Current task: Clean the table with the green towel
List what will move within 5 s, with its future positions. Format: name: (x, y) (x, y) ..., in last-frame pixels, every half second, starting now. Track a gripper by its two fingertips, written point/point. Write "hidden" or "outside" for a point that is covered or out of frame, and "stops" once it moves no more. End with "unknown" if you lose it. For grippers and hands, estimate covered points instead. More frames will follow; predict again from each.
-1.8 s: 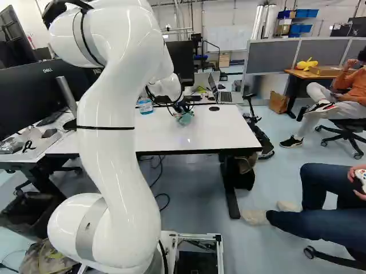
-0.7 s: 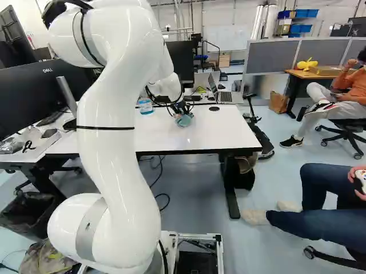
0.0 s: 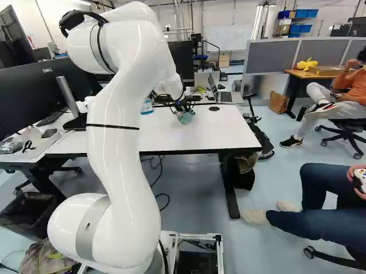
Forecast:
green towel: (185, 117) (180, 117) (176, 120) (182, 120) (186, 118) (182, 117) (179, 116) (177, 116) (176, 115) (172, 113) (168, 112)
robot gripper: (184, 116)/(188, 115) (177, 116)/(181, 115) (174, 119)/(178, 118) (181, 119)/(185, 118) (184, 116)/(188, 115) (180, 115)/(184, 114) (177, 115)/(181, 114) (175, 114)/(179, 113) (174, 113)/(178, 111) (170, 111)/(174, 110) (165, 110)/(169, 109)

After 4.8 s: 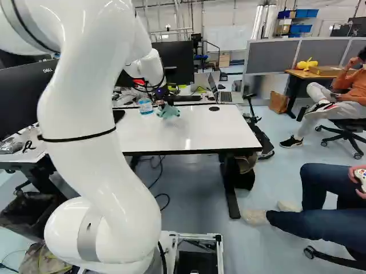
green towel: (168, 111) (168, 113) (168, 115) (170, 116) (175, 117) (178, 119) (180, 124) (181, 127) stops
robot gripper: (165, 109)/(169, 108) (166, 111)/(170, 110) (166, 112)/(170, 111) (169, 114)/(173, 113) (173, 115)/(177, 114) (177, 118)/(181, 116) (179, 121)/(183, 120) (179, 124)/(183, 123) stops

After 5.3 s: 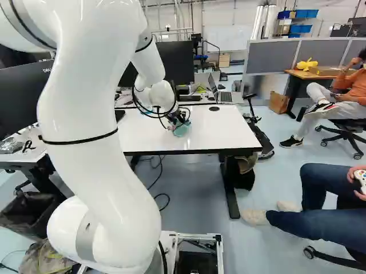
green towel: (181, 129) (178, 129) (175, 128) (174, 128) (179, 130) (183, 129) (179, 126) (173, 126) (172, 129) (173, 127) (172, 123)
robot gripper: (179, 127)/(183, 126) (176, 127)/(180, 125) (173, 126)/(177, 125) (172, 126)/(176, 125) (177, 128)/(181, 127) (181, 127)/(185, 126) (177, 124)/(181, 123) (171, 125)/(175, 124) (171, 127)/(175, 125) (171, 125)/(175, 124) (171, 120)/(175, 119)

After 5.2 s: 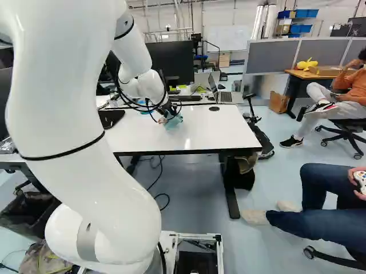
green towel: (172, 121) (171, 119) (165, 116) (156, 117) (148, 119) (139, 120) (139, 127) (141, 132) stops
robot gripper: (170, 119)/(174, 118) (169, 116)/(173, 115) (163, 113)/(167, 112) (154, 114)/(158, 113) (145, 116)/(149, 115) (136, 117)/(140, 116) (128, 119)/(145, 116) (124, 121)/(149, 116) (125, 121)/(151, 116) (129, 122)/(154, 117) (135, 123)/(159, 119)

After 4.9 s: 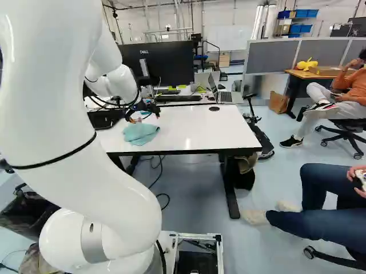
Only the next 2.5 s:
robot gripper: (134, 123)/(158, 118) (137, 125)/(163, 121) (141, 127)/(168, 123) (144, 130)/(173, 126) (145, 134)/(176, 130) (146, 137)/(177, 133)

